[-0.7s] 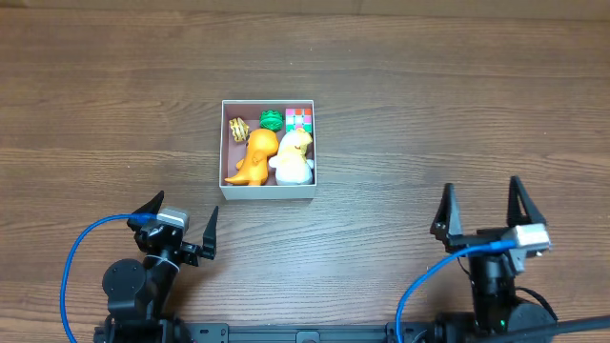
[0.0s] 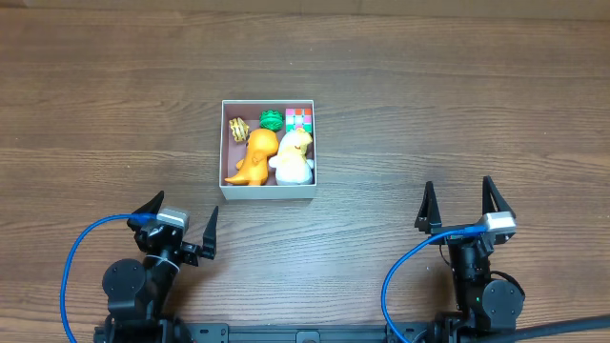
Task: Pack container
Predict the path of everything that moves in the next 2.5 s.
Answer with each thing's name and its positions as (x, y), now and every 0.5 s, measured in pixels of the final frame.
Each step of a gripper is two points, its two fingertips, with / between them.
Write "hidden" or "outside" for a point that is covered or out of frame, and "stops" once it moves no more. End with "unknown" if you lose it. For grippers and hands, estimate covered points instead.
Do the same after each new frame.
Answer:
robot's right gripper: (430, 183)/(484, 178) (414, 192)/(463, 185) stops

